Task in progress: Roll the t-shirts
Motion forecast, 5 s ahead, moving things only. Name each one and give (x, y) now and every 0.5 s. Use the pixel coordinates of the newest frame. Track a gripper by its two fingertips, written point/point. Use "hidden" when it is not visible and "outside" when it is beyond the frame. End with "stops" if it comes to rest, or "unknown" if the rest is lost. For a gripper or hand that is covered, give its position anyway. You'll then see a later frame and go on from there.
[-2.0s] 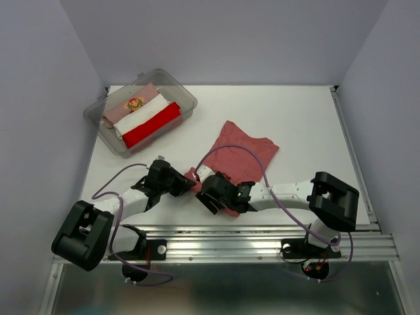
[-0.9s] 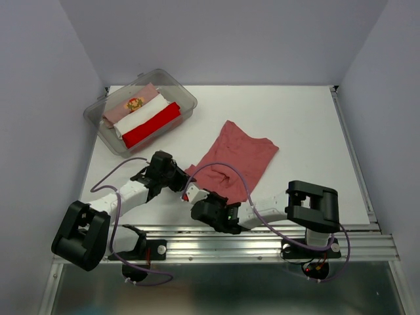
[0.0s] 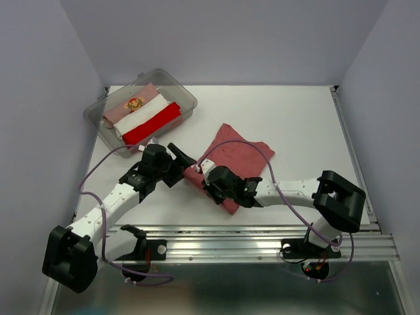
robot's left gripper: (183, 175)/(195, 161) (177, 176)/(189, 163) (184, 175)/(184, 175) (190, 175)/(190, 175) (194, 174)/(194, 174) (196, 171)/(196, 171) (197, 170)/(197, 170) stops
robot's right gripper: (208, 193)/(208, 193) (208, 190)/(208, 190) (210, 189)/(210, 189) (212, 189)/(212, 189) (214, 187)/(214, 187) (215, 184)/(222, 183) (227, 199)/(235, 198) (230, 200)/(231, 200) (229, 200)/(237, 201) (238, 182)/(241, 182) (237, 190)/(237, 190)

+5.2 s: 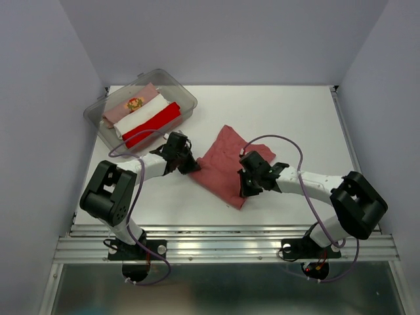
robot's left gripper: (199, 167)/(199, 167) (199, 166)/(199, 166) (198, 167)/(198, 167) (198, 167)/(198, 167) (196, 150)/(196, 150) (194, 165)/(194, 165) (191, 166)/(191, 166) (171, 144)/(175, 142) (163, 153)/(167, 151) (164, 172)/(179, 164) (182, 182)/(196, 173)
robot's right gripper: (241, 195)/(241, 195) (242, 192)/(242, 192) (234, 186)/(234, 186) (238, 192)/(238, 192) (218, 181)/(218, 180) (218, 185)/(218, 185) (215, 183)/(223, 178) (211, 197)/(221, 184) (217, 190)/(221, 185) (217, 187)/(218, 186) (213, 189)/(214, 188)

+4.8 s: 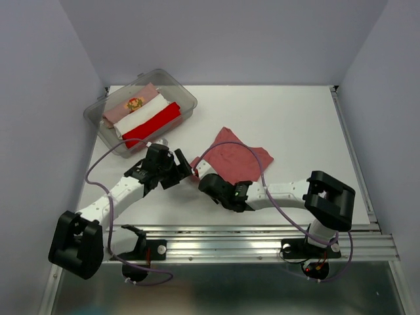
dusty red t-shirt: (231, 168) (229, 169) (227, 170) (224, 170) stops
robot's left gripper: (179, 180)/(194, 172) (189, 179)/(200, 170) (195, 175)/(195, 175) (191, 177)/(191, 177) (191, 177)/(191, 177) (191, 177)/(191, 176) (184, 173)/(194, 167) (176, 162)/(189, 155) (177, 166)/(190, 159) (186, 167)/(195, 162) (191, 167)/(199, 163)
robot's right gripper: (214, 188)/(215, 187) (212, 190)/(213, 189) (210, 192)/(219, 182) (204, 192)/(217, 177) (210, 202)/(218, 189) (215, 192)/(216, 192) (213, 188)/(214, 187) (210, 188)/(211, 187) (213, 187)/(213, 187) stops

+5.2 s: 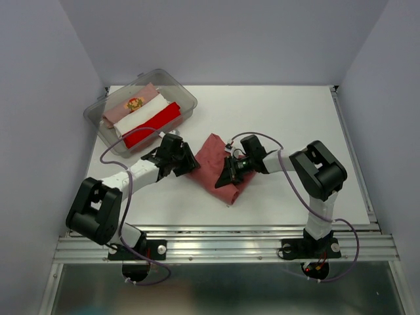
robot's left gripper: (190, 170)/(199, 166) (191, 169)/(200, 164) (191, 168)/(200, 163) (191, 167)/(200, 163) (190, 167)/(200, 163) (191, 166)/(200, 162) (196, 161)/(202, 159) (201, 166)/(201, 166) (200, 164)/(200, 164) (202, 164)/(202, 164) (205, 161)/(205, 161)
robot's right gripper: (216, 187)/(216, 187) (218, 178)/(228, 178) (218, 186)/(233, 181) (218, 193)/(231, 187) (219, 197)/(222, 196) (222, 200)/(223, 200) (223, 200)/(224, 200) (223, 196)/(228, 197) (230, 178)/(231, 178) (231, 191)/(231, 191) (231, 191)/(231, 191)

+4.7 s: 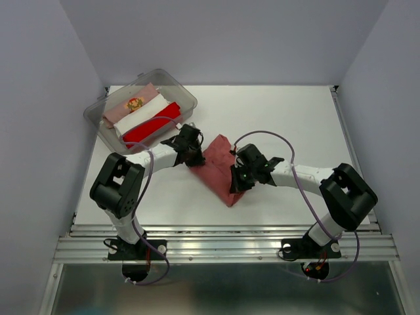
dusty red t-shirt: (224, 171) (224, 171) (224, 171) (224, 171) (228, 171) (231, 171) (232, 171) (232, 170) (229, 170) (223, 172) (215, 175)
robot's left gripper: (203, 162)/(203, 162) (205, 161)/(205, 161) (204, 161)/(204, 161) (204, 161)/(204, 161) (196, 133)/(196, 133) (164, 133)/(165, 133) (167, 143)/(167, 142) (169, 145)/(170, 145) (170, 152)/(171, 152) (181, 158)/(182, 158) (186, 165)/(187, 165)
robot's right gripper: (231, 191)/(231, 191) (232, 190)/(232, 190) (218, 171)/(218, 171) (215, 177)/(215, 177) (221, 175)/(222, 175) (210, 180)/(221, 172) (216, 190)/(225, 178) (221, 187)/(227, 180) (222, 180)/(224, 178) (213, 186)/(215, 185) (207, 186)/(208, 186)

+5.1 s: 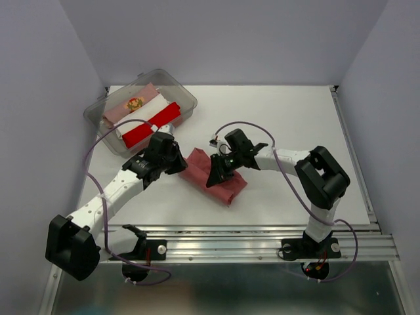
robot's left gripper: (186, 165)/(187, 165) (190, 170)/(190, 170) (189, 172)/(189, 172) (190, 173)/(190, 173) (190, 173)/(190, 173) (190, 172)/(190, 172) (190, 172)/(190, 172) (192, 171)/(192, 171) (194, 170)/(194, 170) stops
robot's right gripper: (206, 186)/(207, 186) (206, 186)/(207, 187) (207, 185)/(209, 185) (208, 183)/(215, 184) (213, 198)/(224, 194) (219, 199)/(222, 198) (218, 204)/(219, 203) (220, 202)/(221, 202) (229, 199)/(242, 195) (227, 190)/(242, 185) (214, 192)/(227, 186)

